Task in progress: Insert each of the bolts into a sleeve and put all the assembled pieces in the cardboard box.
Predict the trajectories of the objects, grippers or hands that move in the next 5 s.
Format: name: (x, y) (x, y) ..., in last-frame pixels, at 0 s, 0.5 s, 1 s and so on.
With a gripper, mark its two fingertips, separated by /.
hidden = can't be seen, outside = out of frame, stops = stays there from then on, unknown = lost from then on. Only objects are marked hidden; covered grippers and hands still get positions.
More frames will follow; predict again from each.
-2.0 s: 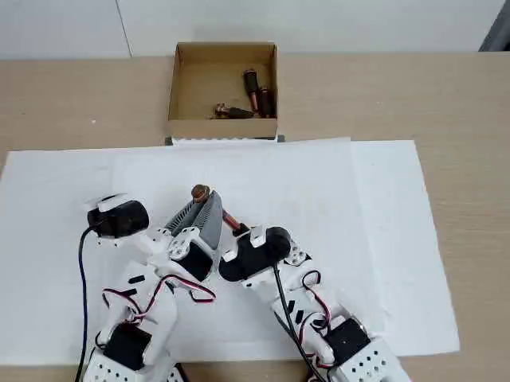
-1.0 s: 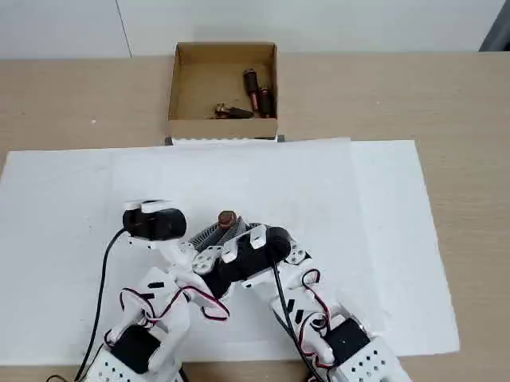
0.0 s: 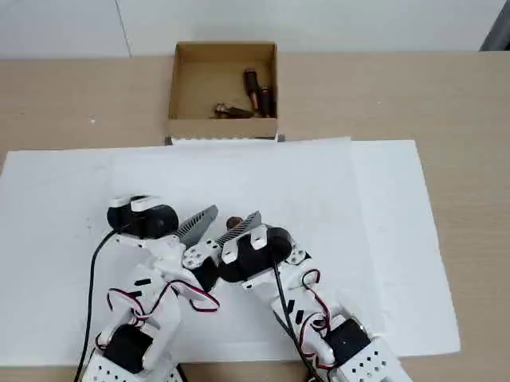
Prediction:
copper bolt: (246, 239) (259, 231) (275, 221) (287, 212) hidden hidden hidden hidden hidden hidden hidden
black sleeve: hidden hidden (274, 219) (286, 209) hidden hidden hidden hidden hidden hidden hidden
left gripper: (215, 206)/(259, 212) (182, 202)/(203, 203) (163, 204)/(171, 203) (165, 210)/(173, 210) (155, 213)/(163, 212) (144, 216)/(152, 215) (156, 215)/(164, 214) (167, 214)/(175, 213) (172, 213)/(180, 213) stops
right gripper: (238, 235)/(251, 224) (250, 228)/(263, 219) (265, 218)/(280, 211) (276, 197)/(292, 192) (264, 156)/(280, 151) (246, 117)/(260, 112) (237, 105)/(251, 99) (229, 93)/(241, 86) (224, 90)/(240, 81) (222, 93)/(243, 80) (221, 95)/(249, 77)

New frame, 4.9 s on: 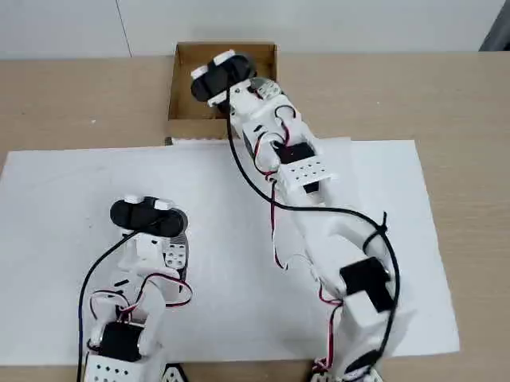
right gripper: (221, 95)/(246, 80) (263, 97)/(283, 86) (315, 99)/(326, 96) (326, 175)/(335, 174) (320, 211)/(330, 209) (319, 222)/(328, 220) (319, 227)/(328, 225) stops

